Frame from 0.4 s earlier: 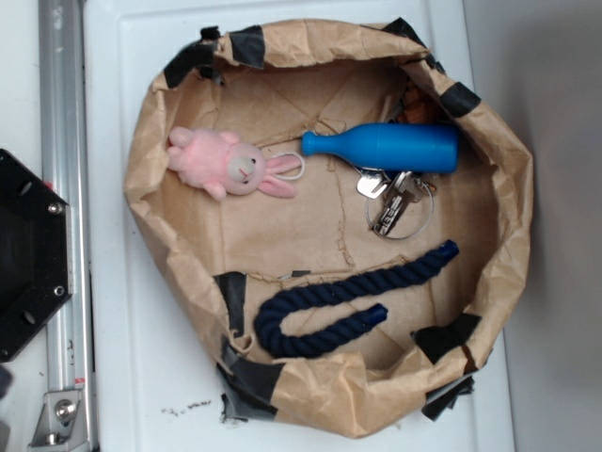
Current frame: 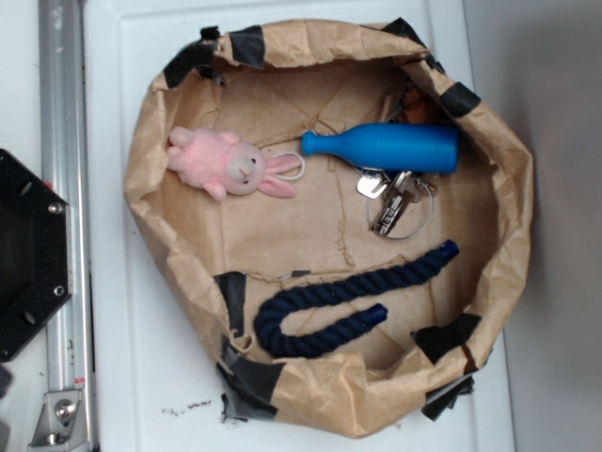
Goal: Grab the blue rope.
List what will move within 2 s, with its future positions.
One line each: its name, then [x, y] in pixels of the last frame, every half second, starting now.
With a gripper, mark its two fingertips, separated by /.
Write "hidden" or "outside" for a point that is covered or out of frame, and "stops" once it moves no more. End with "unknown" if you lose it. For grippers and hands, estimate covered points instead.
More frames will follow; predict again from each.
black robot gripper: outside [229, 165]/[232, 271] [330, 183]/[327, 288] [392, 199]/[386, 302] [412, 196]/[404, 297]

